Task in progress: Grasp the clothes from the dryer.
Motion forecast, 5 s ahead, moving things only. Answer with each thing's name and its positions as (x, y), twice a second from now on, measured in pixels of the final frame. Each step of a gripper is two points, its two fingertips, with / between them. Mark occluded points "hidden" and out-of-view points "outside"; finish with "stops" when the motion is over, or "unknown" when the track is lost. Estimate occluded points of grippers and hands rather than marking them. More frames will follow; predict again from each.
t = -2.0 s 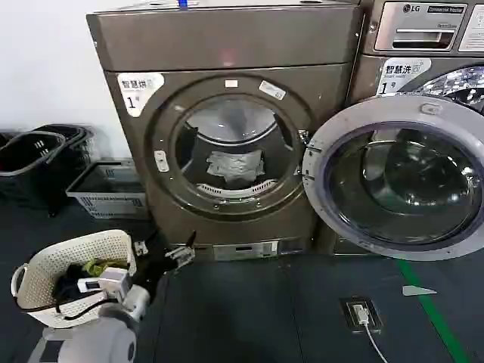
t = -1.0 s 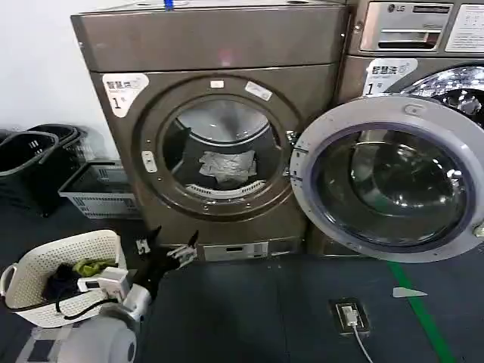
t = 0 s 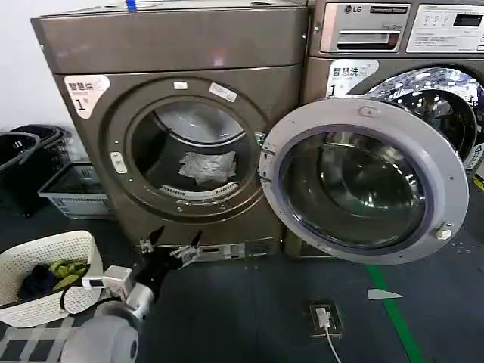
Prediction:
gray garment: (208, 168) (207, 168) (206, 173) (205, 178) (205, 184) (206, 192) (206, 199) (203, 207) (203, 215) (203, 225) (201, 237)

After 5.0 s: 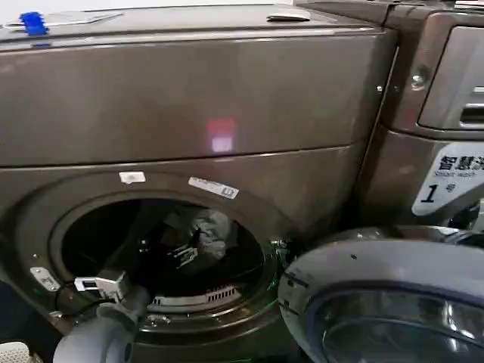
left gripper: (163, 225)/(200, 229) (165, 218)/(202, 222) (171, 206)/(209, 212) (176, 194)/(213, 202) (179, 191)/(213, 199) (181, 194)/(213, 201) (181, 203)/(212, 209) (180, 212)/(210, 218) (183, 222)/(209, 227) (193, 225)/(205, 229) (200, 223)/(206, 225)

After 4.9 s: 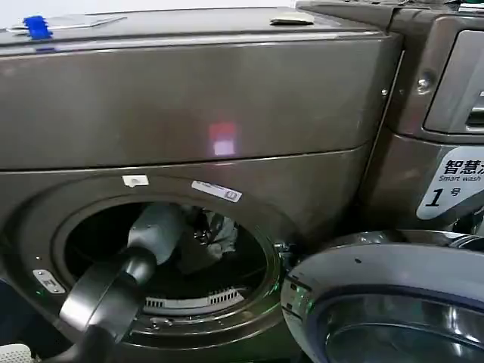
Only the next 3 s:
gray garment: (205, 239) (210, 235) (212, 224) (208, 213) (200, 207) (194, 206) (193, 206)
left gripper: (199, 224)/(205, 226) (205, 219)/(211, 221) (205, 208)/(211, 210) (201, 198)/(207, 201) (194, 194)/(200, 195) (188, 194)/(194, 195) (187, 195)/(193, 197)

